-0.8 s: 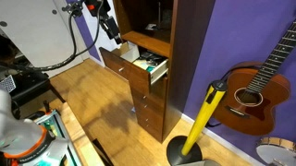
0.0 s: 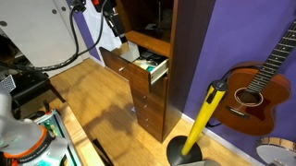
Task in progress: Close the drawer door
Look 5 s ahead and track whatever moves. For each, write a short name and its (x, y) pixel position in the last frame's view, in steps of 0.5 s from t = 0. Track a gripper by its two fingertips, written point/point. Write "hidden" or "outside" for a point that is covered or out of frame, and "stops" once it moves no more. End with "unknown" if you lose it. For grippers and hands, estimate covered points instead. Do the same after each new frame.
brown wooden drawer: (134, 66) (134, 66) (134, 66) (134, 66) (134, 66) (134, 66) (134, 66) (135, 65) (139, 63) (143, 60) (147, 58)
gripper: (125, 43)/(118, 37) (139, 46)/(134, 35) (141, 46)/(136, 35) (134, 51)/(129, 41) (130, 63)/(125, 53) (129, 69)/(123, 58) (129, 68)/(125, 62) (128, 64)/(128, 64) (133, 61)/(133, 61) (139, 57)/(139, 57) (145, 57)/(145, 57)

